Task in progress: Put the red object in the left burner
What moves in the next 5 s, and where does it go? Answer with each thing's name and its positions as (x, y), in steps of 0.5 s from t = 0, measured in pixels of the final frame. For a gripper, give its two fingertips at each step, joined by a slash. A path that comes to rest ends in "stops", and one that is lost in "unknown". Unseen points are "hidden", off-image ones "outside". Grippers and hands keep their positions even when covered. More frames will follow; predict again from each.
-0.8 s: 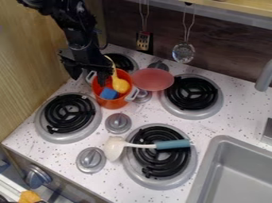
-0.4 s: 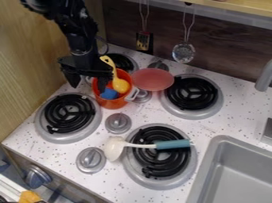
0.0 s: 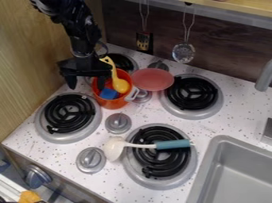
orange pot: (113, 89) (112, 89) (112, 88) (112, 87) (111, 86) (112, 88) (122, 89) (141, 90) (153, 93) (156, 102) (156, 104)
yellow ladle: (116, 78) (116, 78) (115, 78) (113, 77) (112, 77) (113, 79) (122, 80) (142, 82) (153, 86) (155, 94) (153, 95)
blue block: (109, 94) (109, 94) (109, 94) (108, 93) (108, 92) (109, 94) (118, 95) (137, 97) (149, 100) (153, 109) (155, 109)
black robot gripper: (72, 89)/(100, 89) (70, 91)/(98, 92) (71, 93)/(97, 94) (78, 95)/(97, 94) (87, 97)/(96, 95) (88, 99)/(98, 96) (97, 100)/(106, 97) (116, 101)/(125, 98) (129, 105)/(138, 102) (131, 114)/(142, 111) (126, 119)/(144, 113)

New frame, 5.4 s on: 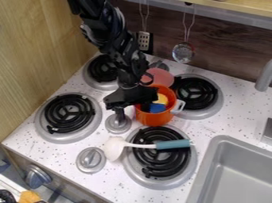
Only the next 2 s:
orange pot: (155, 105) (151, 104) stops
yellow ladle: (151, 95) (146, 96) (142, 97) stops
blue block: (156, 109) (153, 108) (151, 108) stops
black robot gripper: (121, 122)/(146, 114) (115, 116)/(144, 109) (109, 104)/(139, 102) (94, 94)/(123, 95) (91, 86)/(119, 90)

